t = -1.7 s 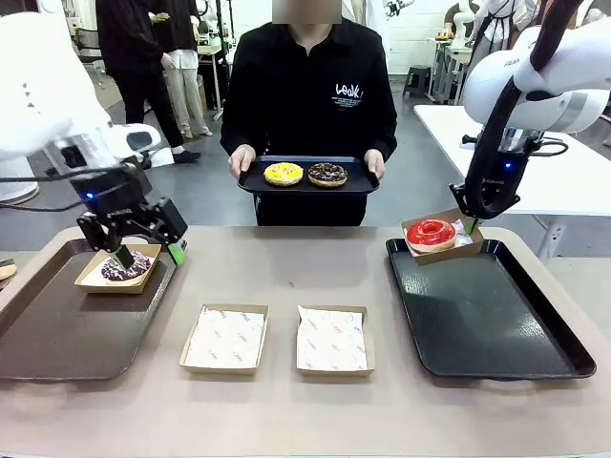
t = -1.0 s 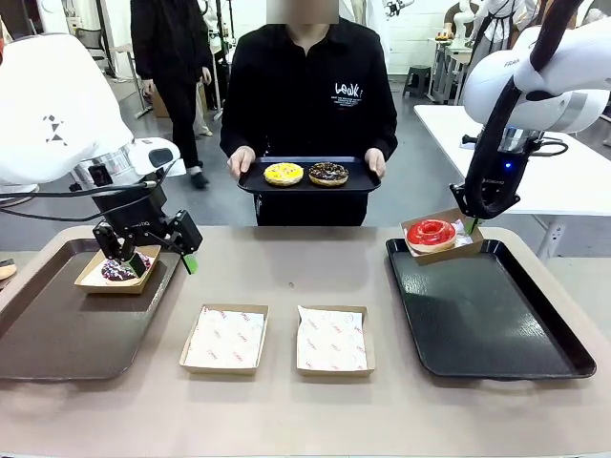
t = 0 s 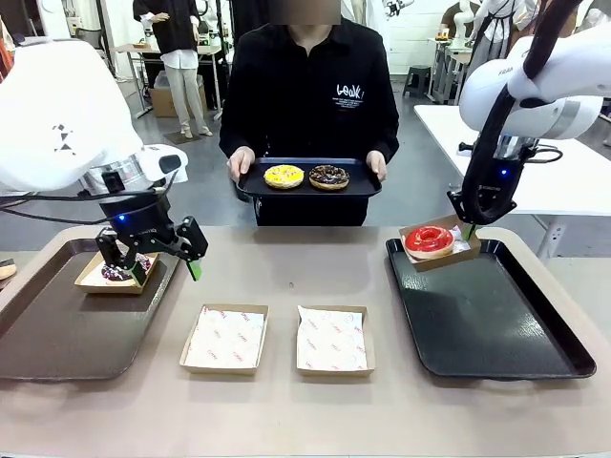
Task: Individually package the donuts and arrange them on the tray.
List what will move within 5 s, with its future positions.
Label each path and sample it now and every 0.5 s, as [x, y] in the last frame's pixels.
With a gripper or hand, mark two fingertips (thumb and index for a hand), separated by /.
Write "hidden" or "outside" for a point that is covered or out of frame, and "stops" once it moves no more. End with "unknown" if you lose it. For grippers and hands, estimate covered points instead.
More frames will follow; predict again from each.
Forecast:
red glazed donut: [429, 241] [425, 251] [422, 259] [421, 260] [421, 262] stops
paper-lined cardboard box: [440, 243] [435, 252] [431, 260] [431, 261] [430, 263] [431, 263] [432, 263] [434, 267] stops
paper-lined cardboard box: [225, 339] [225, 339] [225, 339] [225, 339] [225, 339] [225, 339] [225, 339] [225, 339] [227, 338] [228, 334] [225, 278]
robot's left gripper: [198, 278]/[146, 284] [207, 297]/[154, 301] [210, 310]/[157, 314] [211, 325]/[161, 326] [216, 322]/[167, 323] [220, 326]/[172, 326] [217, 328]/[181, 329] [212, 330]/[187, 331] [200, 331]/[199, 331] [199, 328]/[199, 328] [191, 269]/[191, 269]
robot's right gripper: [466, 238]/[466, 238] [459, 248]/[458, 248] [457, 252]/[457, 252] [457, 253]/[456, 253] [457, 256]/[457, 256] [458, 258]/[458, 258] [469, 257]/[448, 256] [475, 256]/[443, 254] [479, 255]/[439, 252] [480, 252]/[439, 247] [545, 235]/[510, 210]

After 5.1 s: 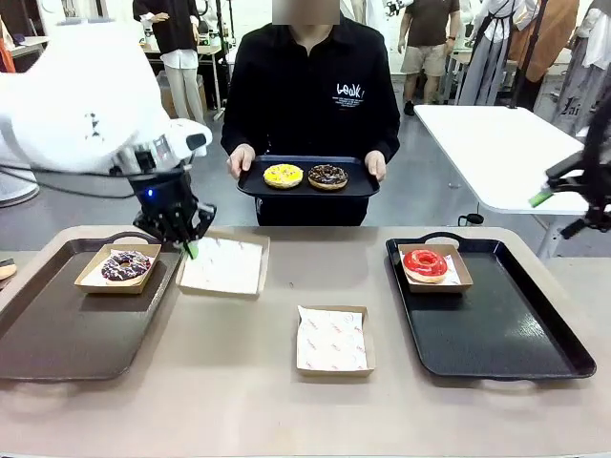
paper-lined cardboard box: [224, 264] [230, 231] [238, 215] [239, 213] [240, 213] [240, 217] [239, 216] [239, 216] [238, 216] [224, 215] [158, 217]
yellow glazed donut: [284, 176] [281, 174] [282, 177] [276, 168] [260, 188] [240, 213] [245, 214] [246, 215] [246, 215] [233, 214] [173, 217]
chocolate sprinkled donut: [327, 177] [325, 176] [325, 177] [325, 178] [326, 179] [334, 179] [334, 180] [325, 182] [315, 184] [316, 181] [326, 178]
small dark serving tray: [308, 176] [305, 176] [305, 177] [305, 178] [307, 178] [314, 178] [314, 179] [305, 182] [296, 184] [296, 182] [306, 179]
hand on the left: [245, 170]/[237, 177] [266, 154]/[253, 166] [299, 171]/[296, 180] [295, 165]/[287, 170] [287, 185]/[278, 192] [267, 216]/[260, 229] [244, 170]/[235, 182] [236, 168]/[228, 178] [231, 176]/[225, 183] [231, 175]/[224, 182] [240, 173]/[233, 180]
hand on the right: [372, 173]/[380, 181] [369, 173]/[377, 180] [369, 173]/[377, 181] [369, 175]/[377, 182] [371, 175]/[379, 183] [379, 176]/[386, 182] [377, 177]/[385, 184] [369, 179]/[376, 185] [359, 180]/[367, 186] [359, 178]/[367, 185] [369, 175]/[377, 182]
robot's left gripper: [193, 256]/[192, 256] [198, 219]/[198, 219] [208, 203]/[207, 203] [209, 201]/[209, 201] [209, 202]/[208, 202] [209, 202]/[208, 202] [209, 202]/[209, 202] [209, 202]/[209, 202] [209, 202]/[209, 202] [204, 199]/[204, 199] [120, 201]/[120, 201]
robot's right gripper: [561, 235]/[530, 206] [605, 253]/[591, 214] outside/[607, 236] outside/[607, 236] outside/[607, 236] outside/[607, 236] outside/[607, 236] outside/[607, 236] outside/[607, 236] [609, 270]/[598, 232] [570, 236]/[542, 204]

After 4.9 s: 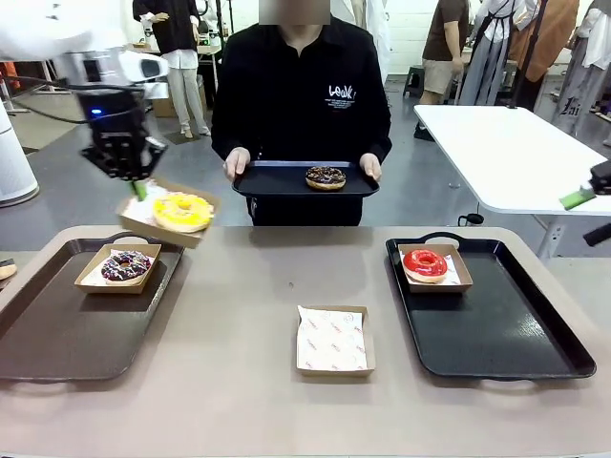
paper-lined cardboard box: [168, 212] [118, 236] [78, 255] [76, 257] [73, 260] [57, 275] [48, 298] [48, 303] [48, 302] [49, 303] [55, 308]
yellow glazed donut: [182, 212] [134, 236] [95, 255] [93, 257] [89, 260] [70, 275] [61, 298] [60, 303] [60, 302] [62, 303] [69, 308]
robot's left gripper: [139, 198]/[139, 198] [75, 224]/[74, 224] [47, 242]/[47, 242] [48, 242]/[47, 242] [48, 242]/[47, 242] [28, 253]/[27, 253] [17, 282]/[17, 282] [19, 285]/[19, 285] [19, 284]/[19, 284] [19, 284]/[19, 284] [22, 290]/[22, 289]
robot's right gripper: [584, 240]/[560, 206] [506, 248]/[467, 227] [476, 269]/[434, 254] [476, 269]/[433, 253] [475, 269]/[433, 253] [446, 289]/[397, 280] [408, 310]/[356, 303] [395, 316]/[346, 306] [393, 312]/[346, 300] [394, 315]/[347, 304] [390, 336]/[342, 328]

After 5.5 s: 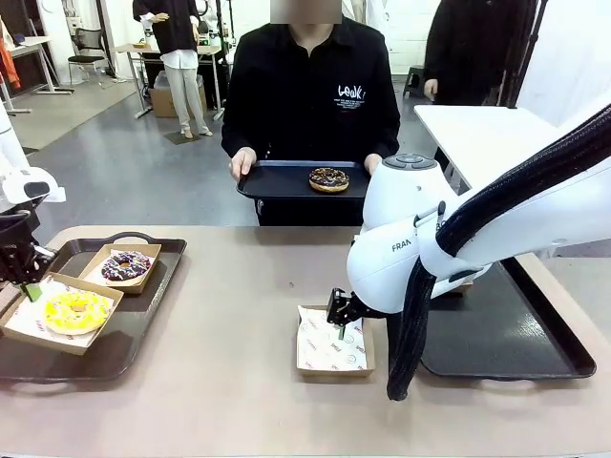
paper-lined cardboard box: [61, 313] [77, 312] [80, 312] [83, 313] [82, 316] [81, 320] stops
paper-lined cardboard box: [334, 341] [334, 341] [334, 341] [334, 341] [334, 341] [333, 341] [333, 340] [330, 307] [328, 263] [327, 226] [323, 216]
yellow glazed donut: [76, 312] [93, 311] [94, 311] [96, 311] [95, 313] stops
hand on the left: [244, 174]/[238, 181] [245, 173]/[239, 180] [244, 172]/[237, 179] [244, 171]/[236, 179] [244, 171]/[236, 178] [245, 171]/[237, 178] [245, 171]/[238, 178] [246, 170]/[238, 178] [268, 159]/[260, 167] [305, 141]/[298, 151] [330, 159]/[330, 177]
robot's left gripper: [34, 297]/[34, 297] [50, 297]/[50, 297] [55, 298]/[55, 298] [55, 298]/[54, 298] [71, 299]/[33, 297] [75, 296]/[27, 294] [74, 293]/[24, 291] [65, 274]/[21, 282] outside outside outside
robot's right gripper: [391, 339]/[343, 335] [390, 337]/[342, 332] [390, 336]/[342, 332] [390, 340]/[343, 336] [373, 341]/[357, 340] [372, 341]/[358, 340] [365, 340]/[364, 340] [365, 316]/[364, 316] [370, 246]/[370, 246] [365, 220]/[364, 219] [359, 210]/[358, 210]

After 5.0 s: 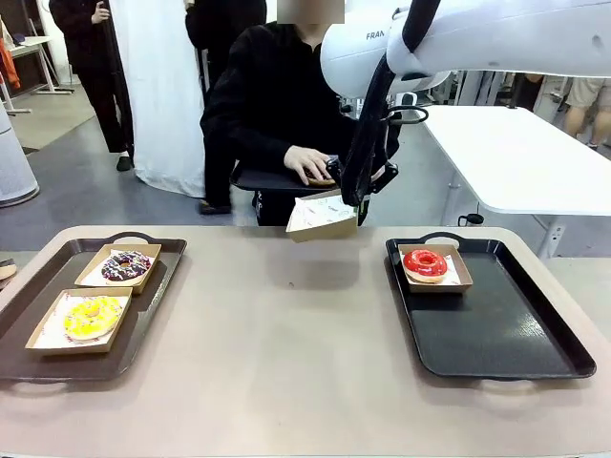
paper-lined cardboard box: [323, 216] [322, 215] [322, 215] [322, 215] [329, 215] [346, 215] [426, 228] [466, 259] [471, 269] [470, 271] [472, 290]
chocolate sprinkled donut: [322, 175] [317, 158] [318, 179] [319, 200] [326, 213] [341, 213] [415, 228] [456, 260] [461, 270] [460, 272] [462, 291]
small dark serving tray: [302, 175] [303, 176] [302, 177] [302, 179] [298, 181] [288, 184] [281, 188] [287, 186] [324, 175] [370, 160] [406, 148]
hand on the left: [330, 159]/[330, 177] [334, 150]/[330, 157] [335, 163]/[327, 174] [335, 177]/[324, 190] [307, 183]/[295, 195] [237, 178]/[228, 184] [217, 182]/[209, 187] [220, 180]/[211, 186] [264, 175]/[259, 184] [322, 167]/[320, 177] [378, 156]/[377, 166]
hand on the right: [368, 173]/[375, 180] [368, 174]/[375, 181] [368, 174]/[375, 182] [367, 175]/[374, 183] [364, 177]/[371, 184] [356, 179]/[363, 186] [349, 182]/[357, 188] [353, 178]/[361, 185] [372, 159]/[385, 165] [396, 140]/[412, 141] [408, 129]/[423, 127]
robot's right gripper: [359, 210]/[358, 210] [358, 209]/[357, 209] [357, 209]/[357, 209] [358, 209]/[357, 209] [358, 209]/[357, 209] [372, 205]/[371, 205] [465, 217]/[464, 217] [505, 255]/[504, 255] [499, 268]/[498, 268] [500, 265]/[499, 265] [502, 279]/[501, 279]

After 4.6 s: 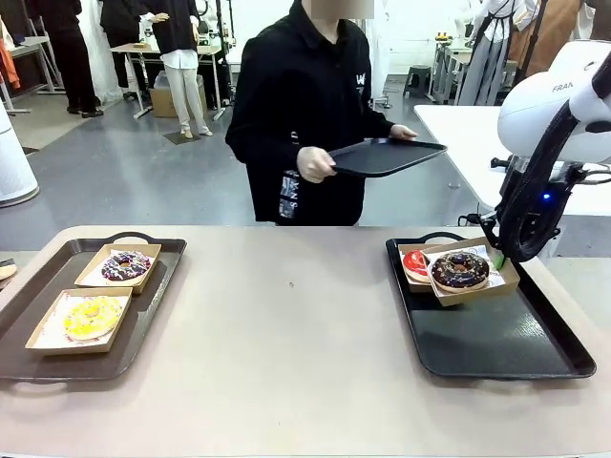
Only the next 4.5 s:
paper-lined cardboard box: [470, 271] [473, 295] [473, 309] [471, 317] [473, 323] stops
chocolate sprinkled donut: [460, 272] [463, 296] [463, 311] [462, 319] stops
small dark serving tray: [379, 156] [412, 146] [450, 145] [485, 150] [501, 160] [512, 167] [518, 171] stops
hand on the left: [334, 164]/[333, 175] [389, 155]/[388, 164] [445, 154]/[446, 164] [495, 159]/[498, 169] [516, 165]/[522, 176] [523, 180]/[530, 191] [531, 188]/[537, 198] stops
hand on the right: [401, 136]/[417, 136] [410, 127]/[425, 125] [425, 127]/[440, 124] [446, 134]/[459, 131] [468, 143]/[475, 142] [478, 150]/[489, 147] [479, 151]/[492, 149] stops
robot's right gripper: [500, 265]/[499, 265] [504, 286]/[503, 286] [504, 306]/[503, 305] [502, 311]/[497, 310] [516, 309]/[483, 305] [523, 305]/[479, 301] [545, 284]/[501, 279] [590, 246]/[575, 219] outside outside

